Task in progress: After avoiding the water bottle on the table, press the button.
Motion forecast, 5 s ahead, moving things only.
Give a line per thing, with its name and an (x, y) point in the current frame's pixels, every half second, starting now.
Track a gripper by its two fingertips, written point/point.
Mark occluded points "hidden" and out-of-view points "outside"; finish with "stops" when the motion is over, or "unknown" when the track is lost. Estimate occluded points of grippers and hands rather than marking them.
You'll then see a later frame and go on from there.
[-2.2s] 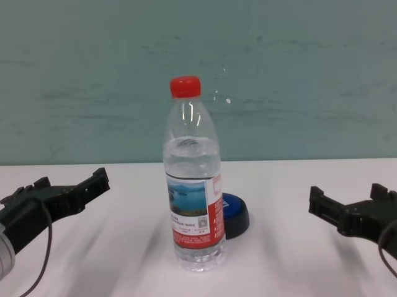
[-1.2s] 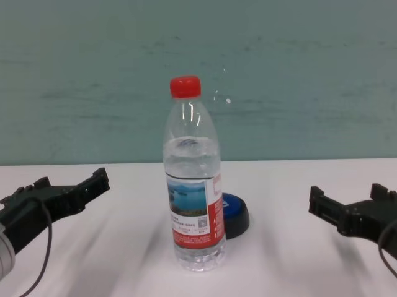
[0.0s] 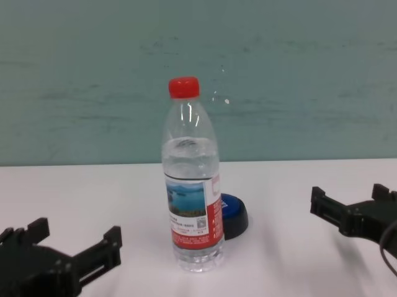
robot's left gripper: (36, 205)/(103, 232) (39, 220)/(104, 251) (52, 206)/(112, 235) (76, 198)/(132, 227) (94, 193)/(149, 222) (105, 184)/(161, 213) (111, 177)/(168, 206) (112, 176)/(169, 205) (93, 177)/(152, 208) (56, 176)/(115, 209) (25, 176)/(81, 206)

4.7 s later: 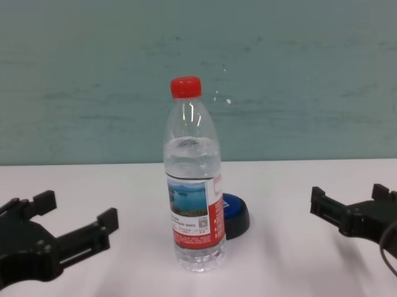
robot's left gripper: (43, 176)/(101, 208) (17, 176)/(71, 205) (22, 174)/(71, 198) (50, 164)/(95, 187) (76, 148)/(119, 170) (101, 139)/(142, 160) (118, 143)/(158, 164) (129, 148)/(168, 170) (127, 149)/(167, 171) (110, 147)/(152, 168) (83, 147)/(128, 170)

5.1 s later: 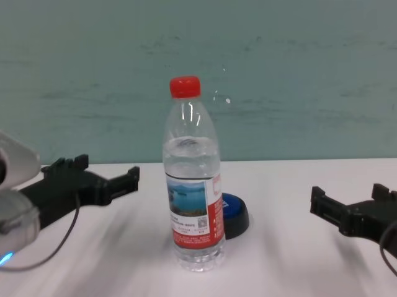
robot's left gripper: (78, 148)/(124, 172) (62, 156)/(114, 182) (58, 169)/(114, 196) (55, 182)/(114, 210) (43, 179)/(103, 201) (42, 192)/(101, 214) (43, 196)/(101, 220) stops
robot's right gripper: (314, 182)/(372, 182) (314, 182)/(372, 182) (314, 182)/(372, 182) (314, 182)/(372, 182) (314, 182)/(372, 182) (314, 182)/(372, 182) (314, 182)/(372, 182) (314, 182)/(372, 182) (314, 182)/(372, 181) (304, 179)/(362, 174) (280, 183)/(336, 173)

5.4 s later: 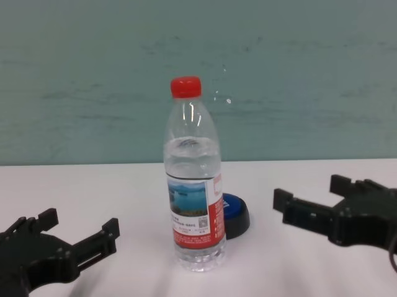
robot's right gripper: (271, 186)/(325, 174) (274, 202)/(324, 186) (286, 209)/(334, 193) (287, 201)/(335, 186) (287, 198)/(336, 183) (301, 196)/(350, 181) (338, 184)/(384, 165) (345, 171)/(387, 152) (339, 161)/(377, 144) (327, 149)/(363, 136) (302, 141)/(336, 128)

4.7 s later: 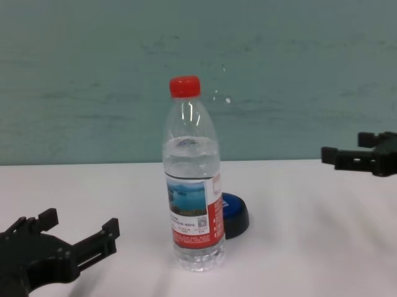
robot's right gripper: (318, 144)/(353, 132) (292, 141)/(326, 129) (274, 146)/(306, 133) (264, 149)/(296, 135) (262, 155)/(293, 141) (258, 164)/(288, 149) (253, 165)/(283, 150) (247, 163)/(276, 147) (241, 163)/(270, 148) (236, 165)/(265, 150) (232, 173)/(261, 158)

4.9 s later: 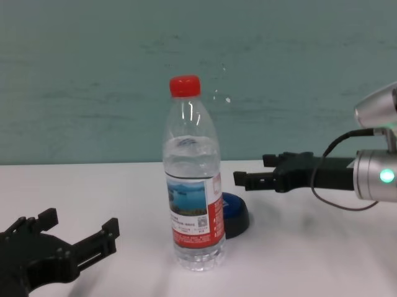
robot's right gripper: (233, 171)/(261, 156) (234, 182)/(263, 168) (238, 189)/(266, 175) (237, 187)/(265, 173) (234, 183)/(262, 168) (230, 182)/(258, 167) (223, 180)/(251, 166) (219, 188)/(247, 174) (219, 184)/(247, 169) (221, 162)/(250, 147) (235, 158)/(265, 142)

